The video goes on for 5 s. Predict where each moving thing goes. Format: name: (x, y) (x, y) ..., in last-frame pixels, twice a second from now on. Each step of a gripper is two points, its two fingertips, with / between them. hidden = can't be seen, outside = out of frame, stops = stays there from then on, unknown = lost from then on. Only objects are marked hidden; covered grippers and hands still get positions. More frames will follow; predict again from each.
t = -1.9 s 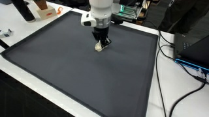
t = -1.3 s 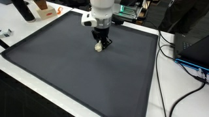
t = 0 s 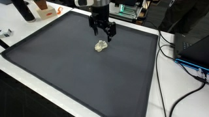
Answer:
gripper: (97, 35)/(109, 41) (97, 28)/(107, 30) (95, 28)/(100, 28) (96, 28)/(98, 29) (97, 28)/(96, 31) (96, 32)/(94, 36) (93, 35)/(90, 41) (91, 38)/(89, 46) (90, 39)/(91, 49) (90, 39)/(93, 50) (91, 40)/(98, 51)

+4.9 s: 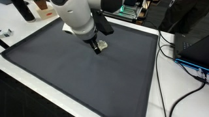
gripper: (91, 40)/(97, 51) (92, 40)/(101, 52) (93, 41)/(103, 52) (96, 41)/(105, 52) (97, 41)/(107, 51) (98, 40)/(107, 50) (100, 37)/(109, 47) (101, 32)/(111, 43) (99, 30)/(110, 40) (95, 28)/(108, 38) (94, 27)/(108, 36)

